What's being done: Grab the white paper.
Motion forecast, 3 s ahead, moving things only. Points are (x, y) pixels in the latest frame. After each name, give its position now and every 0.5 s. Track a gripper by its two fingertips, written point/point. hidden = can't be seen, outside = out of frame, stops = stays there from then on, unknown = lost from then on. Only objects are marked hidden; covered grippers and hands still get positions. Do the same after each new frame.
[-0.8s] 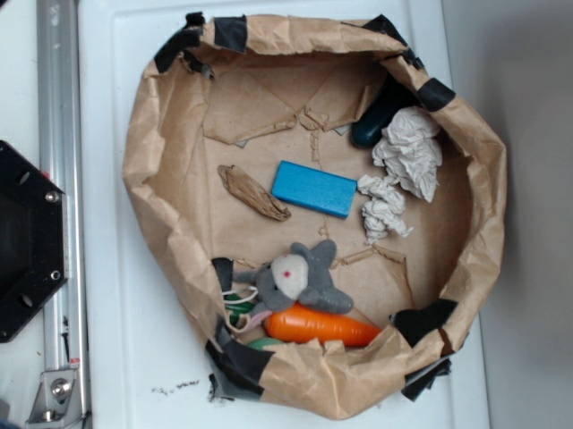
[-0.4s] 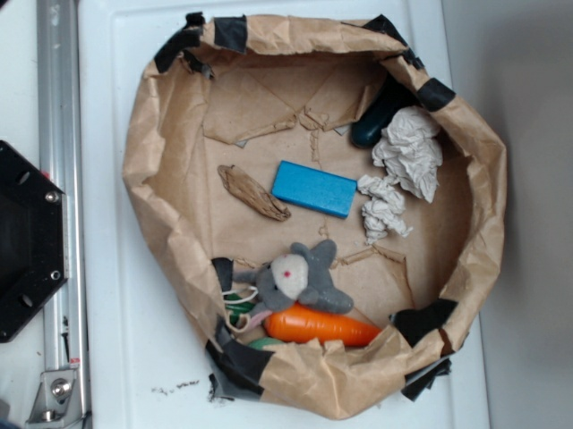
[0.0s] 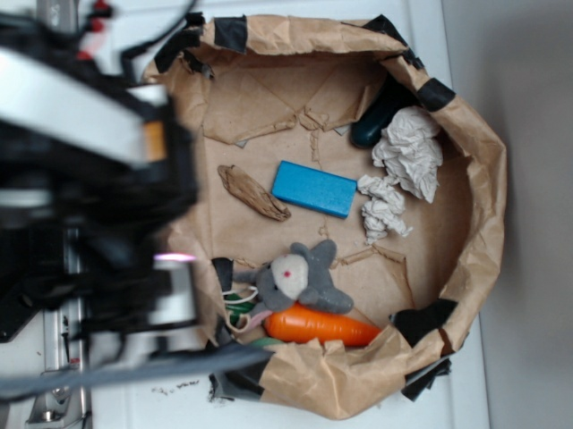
crumpled white paper: (400, 170) (400, 170) (400, 170) (400, 170) (405, 170) (410, 165) (403, 144)
black robot gripper: (159, 116)/(176, 259) (249, 112)/(292, 222) (282, 106)/(332, 205) (321, 112)/(366, 197) (390, 128)/(410, 214) (414, 144)/(419, 203) (401, 134)/(406, 161)

